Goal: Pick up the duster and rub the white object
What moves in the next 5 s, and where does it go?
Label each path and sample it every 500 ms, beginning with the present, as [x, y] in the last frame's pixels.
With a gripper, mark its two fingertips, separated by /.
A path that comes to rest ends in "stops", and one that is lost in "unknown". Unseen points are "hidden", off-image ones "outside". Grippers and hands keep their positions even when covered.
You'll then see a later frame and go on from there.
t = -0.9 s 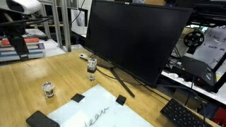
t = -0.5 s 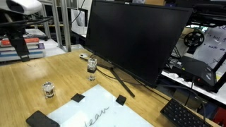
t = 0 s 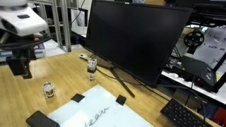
black duster: [43, 123] [43, 123] [43, 123] [43, 123] [43, 123] [43, 123] [43, 123] [43, 123] [46, 122] [52, 119] [57, 118]
black two-finger gripper: [28, 78]/[34, 59] [25, 84]/[35, 65] [25, 101]/[37, 81] [30, 116]/[43, 96] [34, 124]/[48, 106] [35, 126]/[48, 111] [36, 126]/[48, 114] [37, 126]/[49, 117] [40, 126]/[51, 118] [46, 124]/[57, 115] [51, 123]/[63, 114]

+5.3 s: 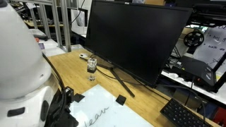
black duster: [60, 119] [61, 119] [61, 119] [63, 121] hidden hidden hidden hidden hidden [86, 121] [95, 118]
black two-finger gripper: [54, 124]/[66, 115] [55, 124]/[67, 115] [55, 124]/[67, 115] [57, 125]/[68, 116] [59, 126]/[71, 118] [63, 126]/[75, 119] [70, 126]/[81, 119] [75, 126]/[86, 119] [76, 126]/[87, 118] [81, 125]/[92, 117] [90, 121]/[100, 113]

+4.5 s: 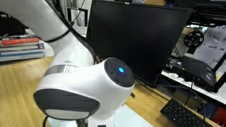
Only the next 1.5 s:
black duster: [86, 122] [94, 118] [102, 114] [108, 112]
black two-finger gripper: [81, 125]/[91, 117] [90, 121]/[99, 113] [98, 118]/[107, 110] [104, 115]/[112, 107]

